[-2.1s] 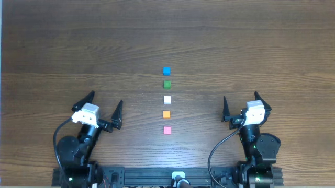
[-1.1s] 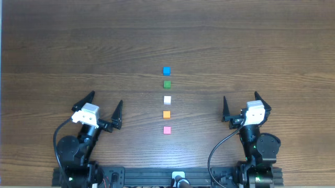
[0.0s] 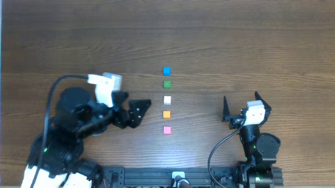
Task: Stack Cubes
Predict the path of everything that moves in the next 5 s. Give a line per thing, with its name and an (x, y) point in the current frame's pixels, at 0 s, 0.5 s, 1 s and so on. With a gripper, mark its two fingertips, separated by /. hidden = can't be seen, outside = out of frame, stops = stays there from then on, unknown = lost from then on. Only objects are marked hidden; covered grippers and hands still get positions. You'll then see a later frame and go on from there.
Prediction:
robot's left gripper: (129, 94)/(150, 101) (153, 126)/(177, 125) (153, 133)/(175, 130) (158, 130)/(178, 128) (159, 130)/(177, 131) (164, 130)/(173, 131) (166, 131)/(171, 131) (173, 109)/(178, 109) (167, 99)/(172, 99) stops

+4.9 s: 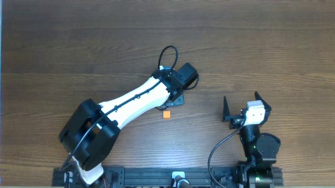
robot's left gripper: (166, 100)/(171, 100) (166, 100)/(171, 99) (165, 99)/(169, 99) (165, 99)/(170, 99) (166, 98)/(171, 98) (163, 99)/(173, 99) (156, 104)/(179, 103) (159, 116)/(181, 117) (160, 120)/(175, 119) (163, 119)/(172, 118) (165, 119)/(170, 118)

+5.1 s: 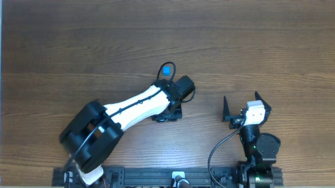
robot's left gripper: (165, 118)/(170, 118) (166, 99)/(172, 99) (166, 98)/(171, 97) (165, 98)/(171, 98) (165, 99)/(170, 99) (165, 99)/(170, 99) (162, 100)/(173, 99) (155, 86)/(179, 82) (96, 38)/(120, 26) (47, 35)/(82, 29) (69, 79)/(99, 81)

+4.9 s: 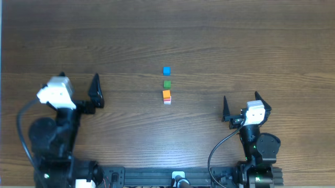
robot's left gripper: (64, 72)/(96, 73) (81, 92)/(109, 96) (85, 90)/(112, 95) (87, 93)/(114, 98) stops
robot's right gripper: (226, 97)/(254, 92) (226, 97)/(254, 92) (226, 97)/(254, 92) (226, 97)/(254, 92) (226, 96)/(254, 92) (230, 92)/(260, 88) (236, 62)/(269, 58) (186, 51)/(212, 48) (155, 76)/(179, 73) (155, 84)/(178, 83) (158, 83)/(179, 81)

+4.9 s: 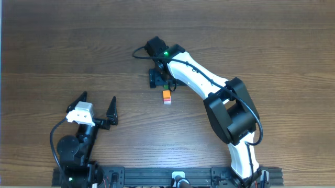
robot's right gripper: (157, 83)/(179, 82) (159, 84)/(178, 82) (160, 84)/(175, 83) (161, 85)/(174, 85) (161, 84)/(173, 83) (163, 84)/(171, 84) (166, 84)/(168, 84) (166, 83)/(168, 83) (167, 76)/(170, 76) (165, 84)/(169, 84) (164, 88)/(168, 88)

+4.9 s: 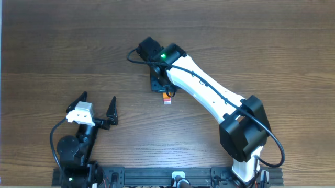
robot's right gripper: (165, 87)/(168, 87) (165, 90)/(168, 89) (164, 90)/(168, 90) (165, 91)/(168, 91) (165, 91)/(168, 91) (164, 92)/(169, 91) (160, 92)/(173, 91) (152, 84)/(177, 82) (156, 70)/(179, 68) (155, 71)/(177, 68) (158, 72)/(177, 70)

